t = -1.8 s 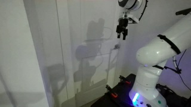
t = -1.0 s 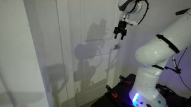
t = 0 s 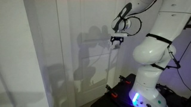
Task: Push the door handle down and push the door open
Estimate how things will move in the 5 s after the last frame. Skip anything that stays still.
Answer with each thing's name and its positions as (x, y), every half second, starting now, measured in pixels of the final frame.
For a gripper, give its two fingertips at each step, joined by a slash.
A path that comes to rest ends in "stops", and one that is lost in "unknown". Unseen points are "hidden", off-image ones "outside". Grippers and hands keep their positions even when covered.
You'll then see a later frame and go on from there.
gripper: (120, 45)/(113, 44) (120, 46)/(113, 46) (120, 47)/(114, 47) (119, 49)/(114, 48) (119, 51)/(115, 50) (118, 52)/(117, 51) (117, 52)/(117, 52) (118, 53)/(118, 53) (118, 53)/(118, 53) (118, 53)/(118, 53) (115, 56)/(115, 56)

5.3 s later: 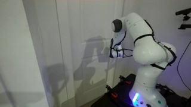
gripper: (116, 57)/(116, 57) (117, 56)/(117, 56) (114, 56)/(114, 56) (112, 54)/(112, 54) (110, 53)/(110, 53) (108, 50)/(108, 50) (110, 49)/(110, 49) (113, 45)/(113, 45) (114, 42)/(114, 42) (116, 39)/(115, 39) (119, 38)/(115, 37)

